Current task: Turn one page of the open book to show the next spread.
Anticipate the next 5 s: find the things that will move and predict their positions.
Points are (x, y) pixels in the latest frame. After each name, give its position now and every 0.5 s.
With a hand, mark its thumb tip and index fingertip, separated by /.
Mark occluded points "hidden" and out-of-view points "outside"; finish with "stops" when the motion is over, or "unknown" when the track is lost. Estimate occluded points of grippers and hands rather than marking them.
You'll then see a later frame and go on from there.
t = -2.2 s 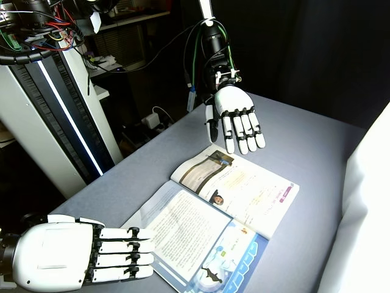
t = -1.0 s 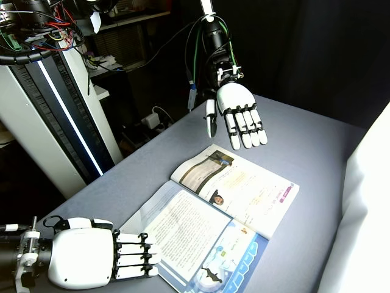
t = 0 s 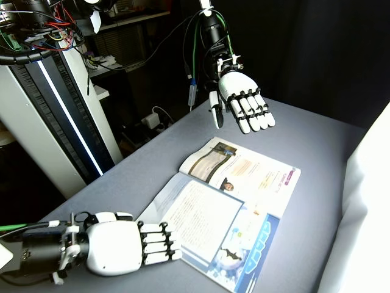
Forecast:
blue and white book page: (208, 231) (210, 228) (210, 228) (210, 228) (212, 223) (222, 209) (235, 193) (241, 170) (232, 183) (222, 196) (213, 209)
left robot hand: (133, 219)/(174, 227) (129, 212)/(171, 221) (126, 209)/(171, 215) (133, 209)/(172, 215) (140, 205)/(178, 211) (154, 195)/(194, 199) (171, 184)/(211, 185) (188, 154)/(225, 150) (174, 133)/(208, 124) (161, 112)/(191, 99) (148, 92)/(174, 74)
right robot hand: (219, 128)/(246, 133) (219, 128)/(246, 132) (220, 128)/(246, 132) (219, 128)/(246, 131) (219, 128)/(245, 131) (216, 124)/(246, 128) (211, 120)/(247, 125) (211, 115)/(252, 114) (214, 111)/(256, 106) (218, 106)/(260, 98) (221, 102)/(264, 90)

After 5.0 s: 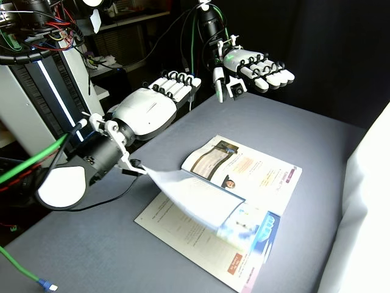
blue and white book page: (213, 209) (211, 221) (210, 228) (210, 228) (211, 227) (213, 221) (217, 213) (223, 201) (233, 184) (241, 167) (244, 165)
left robot hand: (148, 92)/(174, 74) (138, 153)/(177, 149) (133, 194)/(178, 200) (135, 207)/(177, 215) (137, 217)/(176, 226) (142, 215)/(180, 222) (149, 206)/(187, 211) (160, 192)/(197, 193) (179, 171)/(213, 169) (206, 147)/(240, 141) (220, 135)/(269, 125)
right robot hand: (221, 102)/(264, 90) (218, 108)/(261, 100) (216, 112)/(258, 106) (216, 113)/(257, 109) (216, 114)/(256, 111) (216, 113)/(255, 111) (216, 112)/(256, 109) (216, 112)/(256, 107) (215, 110)/(255, 104) (213, 107)/(251, 99) (212, 105)/(247, 95)

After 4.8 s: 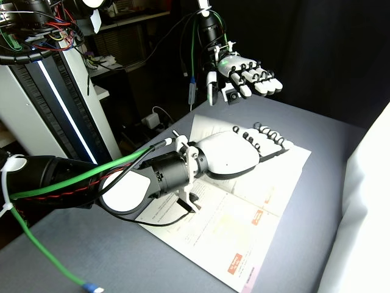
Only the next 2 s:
blue and white book page: (245, 161) (242, 171) (242, 173) stops
left robot hand: (222, 138)/(263, 129) (217, 131)/(277, 118) (186, 146)/(251, 136) (147, 177)/(203, 176) (129, 187)/(181, 190)
right robot hand: (211, 105)/(247, 96) (212, 104)/(247, 94) (209, 109)/(248, 101) (205, 115)/(247, 111) (205, 117)/(249, 114)

